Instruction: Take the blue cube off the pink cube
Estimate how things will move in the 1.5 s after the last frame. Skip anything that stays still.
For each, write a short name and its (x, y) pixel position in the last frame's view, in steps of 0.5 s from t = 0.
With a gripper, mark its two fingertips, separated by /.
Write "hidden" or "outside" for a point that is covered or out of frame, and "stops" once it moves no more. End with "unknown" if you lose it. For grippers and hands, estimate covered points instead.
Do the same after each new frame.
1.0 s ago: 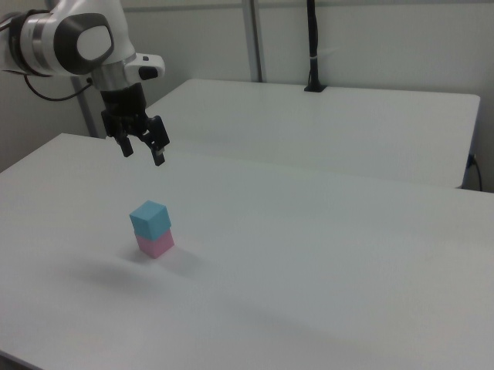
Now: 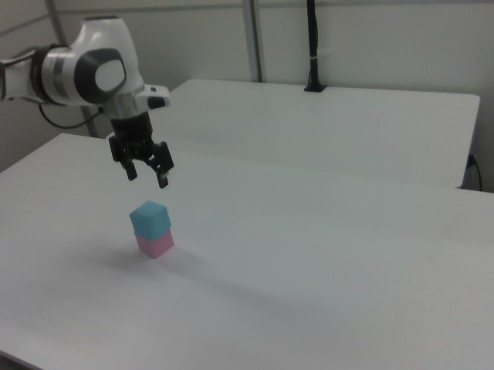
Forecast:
blue cube: (151, 220) (151, 220) (163, 209) (176, 197)
gripper: (163, 187)/(134, 180) (160, 211)/(132, 204) (158, 220)/(135, 214) (174, 193)/(159, 189)

